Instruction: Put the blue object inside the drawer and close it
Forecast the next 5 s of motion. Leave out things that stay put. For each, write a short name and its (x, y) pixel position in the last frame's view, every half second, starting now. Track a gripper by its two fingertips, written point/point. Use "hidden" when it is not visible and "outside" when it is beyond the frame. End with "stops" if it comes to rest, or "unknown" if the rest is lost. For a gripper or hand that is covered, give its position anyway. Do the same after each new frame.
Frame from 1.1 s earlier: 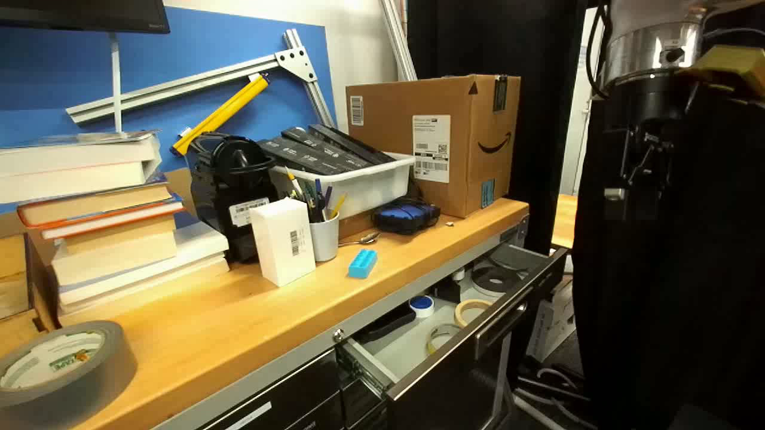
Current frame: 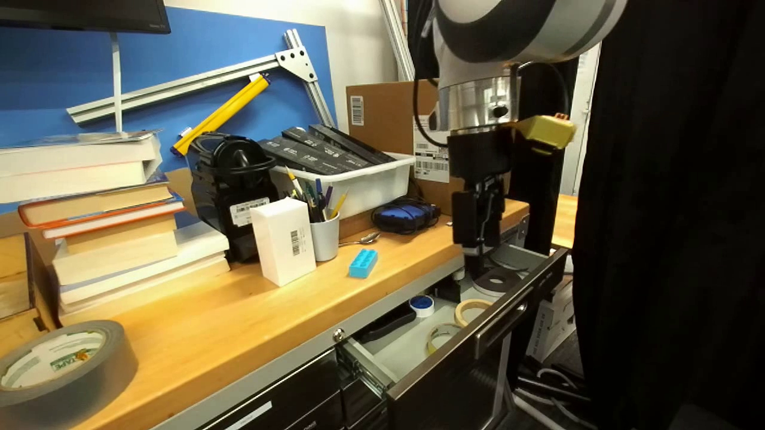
blue block: (362, 264) (362, 264) (362, 264) (362, 264) (367, 262) (389, 262) (442, 279) (462, 311) (444, 339) stops
gripper: (493, 246)/(478, 270) (424, 256)/(404, 286) (397, 242)/(376, 276) (386, 244)/(365, 277) (382, 245)/(362, 274) (391, 252)/(374, 273) (474, 271)/(458, 291) (477, 299)/(455, 315) (492, 291)/(462, 313) (560, 314)/(539, 344) (544, 345)/(521, 379)

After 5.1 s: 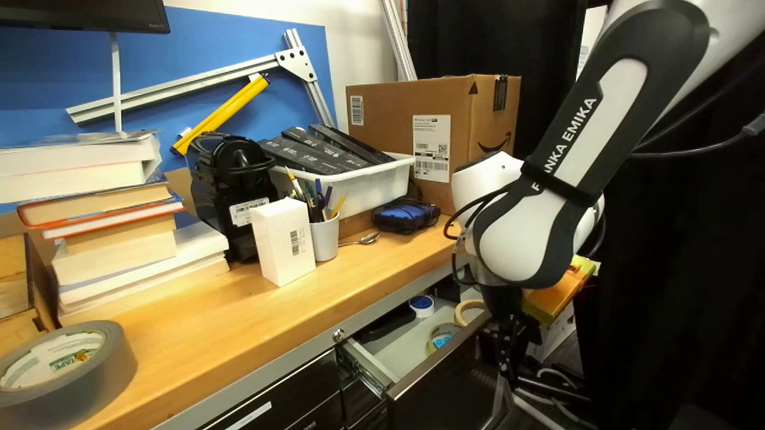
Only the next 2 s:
blue block: (441, 343) (416, 324) hidden hidden hidden
black-fronted metal drawer: (457, 321) (431, 315) (425, 313) (420, 312) (416, 311)
gripper: (535, 344)/(510, 377) (484, 322)/(450, 347) (453, 287)/(420, 312) (456, 288)/(420, 311) (484, 339)/(446, 367)

